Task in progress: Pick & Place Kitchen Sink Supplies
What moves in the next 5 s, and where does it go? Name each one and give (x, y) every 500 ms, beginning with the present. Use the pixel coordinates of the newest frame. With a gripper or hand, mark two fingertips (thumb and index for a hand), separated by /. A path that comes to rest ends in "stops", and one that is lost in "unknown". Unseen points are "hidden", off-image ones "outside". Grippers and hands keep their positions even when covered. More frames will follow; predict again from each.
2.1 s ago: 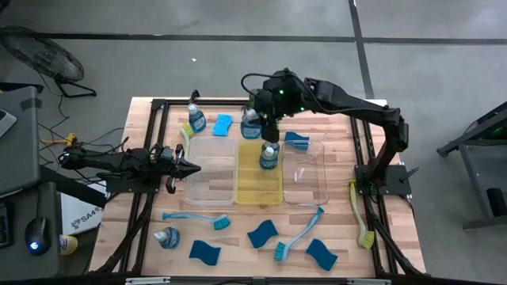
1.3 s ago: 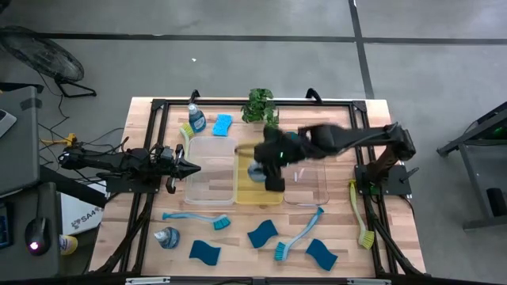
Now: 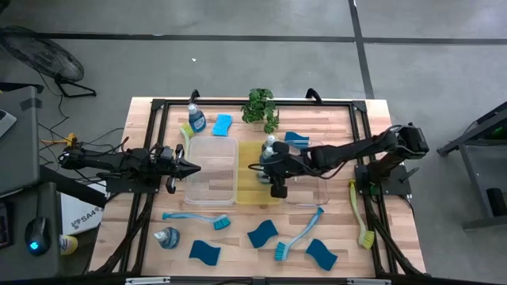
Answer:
clear plastic container: (304, 173) (304, 173) (304, 173) (304, 173) (304, 173) (304, 173) (304, 173) (304, 173) (304, 173) (308, 173) (317, 173)
robot's right gripper: (262, 175)/(262, 167) (262, 175)/(263, 168) (267, 173)/(268, 165) (267, 178)/(268, 165) (270, 175)/(271, 160) (280, 170)/(284, 157) (310, 171)/(318, 162) (341, 176)/(352, 169) (342, 199)/(355, 195) (343, 211)/(357, 209) (349, 217)/(363, 216)

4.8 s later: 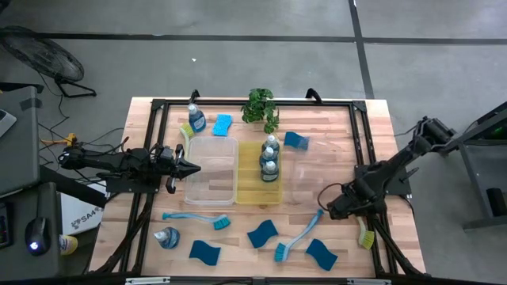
clear plastic container: (313, 173) (323, 173) (326, 172) (326, 172) (325, 171) (322, 168) stops
robot's right gripper: (348, 217)/(362, 215) (348, 218)/(363, 216) (353, 213)/(368, 211) (371, 215)/(386, 214) (360, 210)/(375, 210) (351, 209)/(366, 207) (350, 214)/(364, 212) (351, 216)/(361, 214) (355, 216)/(361, 215) (357, 216)/(359, 215) (354, 215)/(356, 214)

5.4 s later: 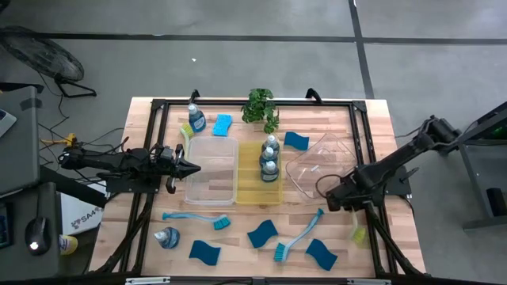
green dish brush: (354, 211) (356, 199) (348, 171) (335, 145) (325, 152) (322, 161) (320, 168) (318, 170) stops
robot's right gripper: (351, 211)/(353, 211) (351, 201)/(353, 201) (342, 171)/(344, 170) (328, 140)/(330, 140) (320, 153)/(321, 153) (317, 163)/(319, 163) (316, 168)/(319, 168) (316, 172)/(320, 172) (310, 169)/(313, 168) (313, 190)/(313, 184) (308, 225)/(305, 219)

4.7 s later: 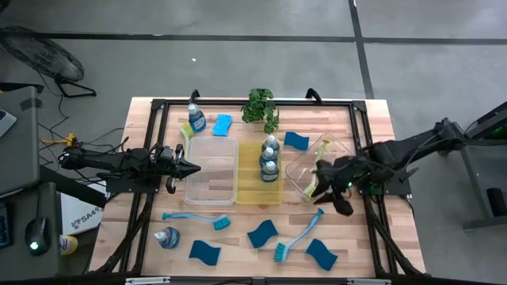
blue dish brush: (298, 238) (298, 238) (298, 238) (298, 238) (298, 238) (298, 238) (300, 237) (306, 234) (312, 216) (322, 189) (325, 166)
robot's right gripper: (313, 205)/(311, 200) (307, 238)/(303, 231) (307, 248)/(298, 237) (299, 245)/(291, 236) (298, 243)/(291, 237) (297, 242)/(293, 238) (298, 242)/(296, 240) (303, 241)/(301, 239) (314, 217)/(312, 215) (326, 195)/(324, 193) (330, 169)/(329, 167)

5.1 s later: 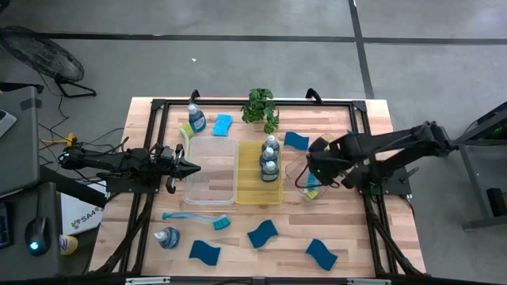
blue dish brush: (326, 162) (322, 165) (319, 169) (316, 169) (316, 173) stops
robot's right gripper: (328, 166)/(326, 164) (322, 168)/(320, 167) (318, 174)/(316, 172) (316, 172)/(314, 170) (317, 172)/(313, 169) (315, 172)/(310, 164) (310, 171)/(308, 161) (305, 158)/(306, 146) (302, 147)/(305, 135) (298, 144)/(299, 133) (301, 149)/(303, 134)

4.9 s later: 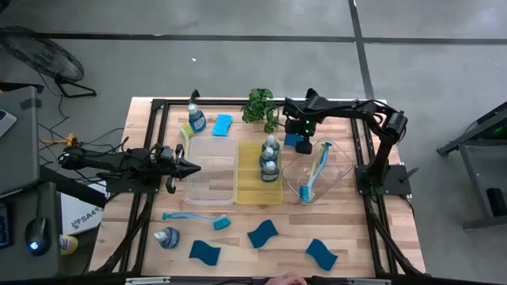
dark blue wavy sponge: (297, 141) (297, 141) (297, 141) (297, 141) (297, 141) (297, 141) (297, 141) (298, 137) (301, 129) (305, 127) (304, 140)
human hand: (295, 283)/(305, 283) (296, 283)/(306, 283) (297, 283)/(308, 283) (297, 283)/(308, 283) (292, 283)/(303, 283) (288, 283)/(298, 282) (287, 283)/(297, 282) (308, 283)/(318, 283) (338, 283)/(347, 283) outside outside
robot's right gripper: (301, 149)/(302, 135) (299, 149)/(302, 134) (299, 151)/(302, 136) (297, 148)/(302, 133) (295, 145)/(300, 131) (292, 146)/(299, 132) (292, 146)/(298, 135) (294, 142)/(297, 136) (296, 131)/(298, 127) (301, 130)/(302, 126) (301, 145)/(301, 140)

